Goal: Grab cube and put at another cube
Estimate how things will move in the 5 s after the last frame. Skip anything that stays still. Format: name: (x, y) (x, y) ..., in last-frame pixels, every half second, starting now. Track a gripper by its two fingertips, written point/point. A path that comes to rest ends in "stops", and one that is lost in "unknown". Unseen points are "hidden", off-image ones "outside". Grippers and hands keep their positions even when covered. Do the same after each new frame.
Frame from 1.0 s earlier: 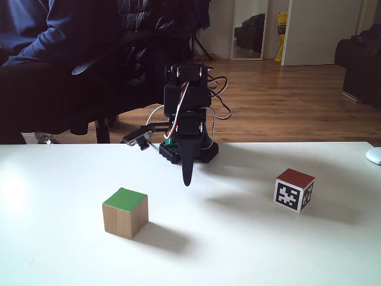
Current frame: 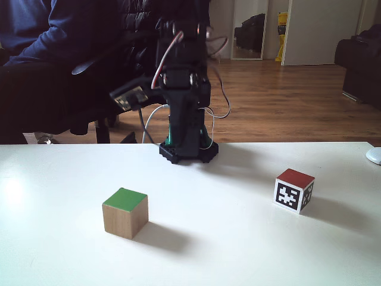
wooden cube with green top: (126, 213) (126, 213) (126, 213) (126, 213) (125, 214) (139, 201) (209, 132) (268, 157) (289, 155) (297, 162) (301, 166)
gripper: (182, 149)/(179, 147) (159, 171)/(141, 178) (145, 181)/(118, 195) (146, 194)/(119, 214) (139, 207)/(110, 231) (138, 206)/(121, 219) (222, 142)/(222, 141) (268, 155)/(280, 163) (285, 154)/(299, 162) (292, 161)/(307, 171) (294, 162)/(317, 177)

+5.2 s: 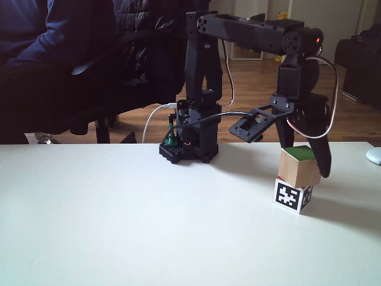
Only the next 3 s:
gripper: (294, 161)/(323, 179) (296, 145)/(330, 157) (248, 120)/(257, 98) (230, 145)/(231, 125) (214, 167)/(214, 166) (201, 184)/(201, 184) (197, 184)/(197, 184)

